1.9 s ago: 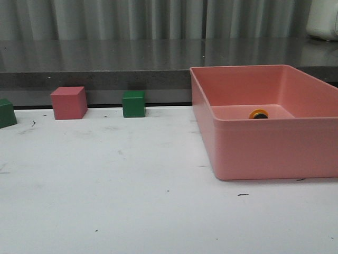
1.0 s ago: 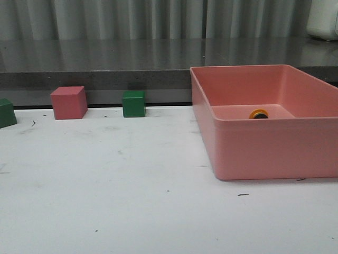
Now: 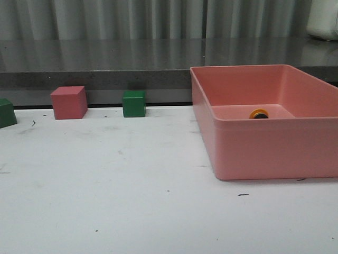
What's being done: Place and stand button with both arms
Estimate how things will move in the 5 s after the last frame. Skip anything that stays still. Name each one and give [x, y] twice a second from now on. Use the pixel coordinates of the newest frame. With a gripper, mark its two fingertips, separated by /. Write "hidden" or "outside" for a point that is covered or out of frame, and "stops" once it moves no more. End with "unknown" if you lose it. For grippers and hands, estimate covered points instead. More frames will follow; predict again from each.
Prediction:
yellow-capped push button: [264, 124] [264, 124] [264, 124] [264, 124] [264, 124] [264, 124] [264, 124] [265, 124] [267, 113] [227, 109] [158, 114]
robot's right gripper: outside outside outside outside [318, 47]/outside [269, 82]/[300, 82] [252, 114]/[279, 113] [252, 132]/[280, 132] [256, 126]/[275, 126] [232, 63]/[253, 63] [127, 56]/[154, 56]

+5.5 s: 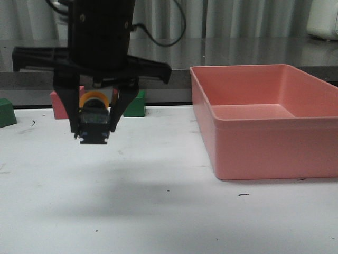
yellow-capped push button: [94, 119] [91, 155] [88, 169] [88, 173] stops
robot's right gripper: [80, 125]/[110, 125] [76, 164]/[103, 167] [70, 169]/[95, 173] [73, 180]/[102, 183] [80, 141]/[113, 142] [101, 18]/[136, 16] outside outside stops

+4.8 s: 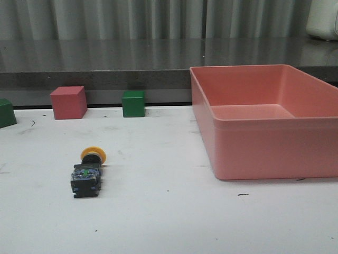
yellow-capped push button: [88, 173] [88, 173] [88, 173] [88, 173] [88, 173] [88, 173] [87, 171] [77, 157] [56, 130] [17, 81] [1, 60]
robot's left gripper: outside outside outside outside [34, 125]/[75, 127] [67, 157]/[107, 156] [77, 174]/[114, 172] [80, 174]/[99, 174] [60, 130]/[79, 131] [23, 65]/[41, 65] outside/[13, 45]

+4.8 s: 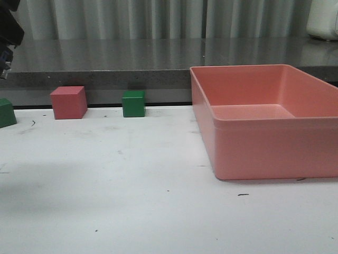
yellow-capped push button: [1, 57] [0, 65] [1, 78] [8, 126] [13, 136] [11, 149] [10, 150] [6, 158] stops
robot's left gripper: outside/[16, 44] outside/[8, 59] outside/[16, 73] [13, 122]/[30, 123] [25, 135]/[41, 135] [19, 147]/[35, 148] [18, 147]/[35, 148] [6, 159]/[34, 161] outside/[16, 144] outside outside

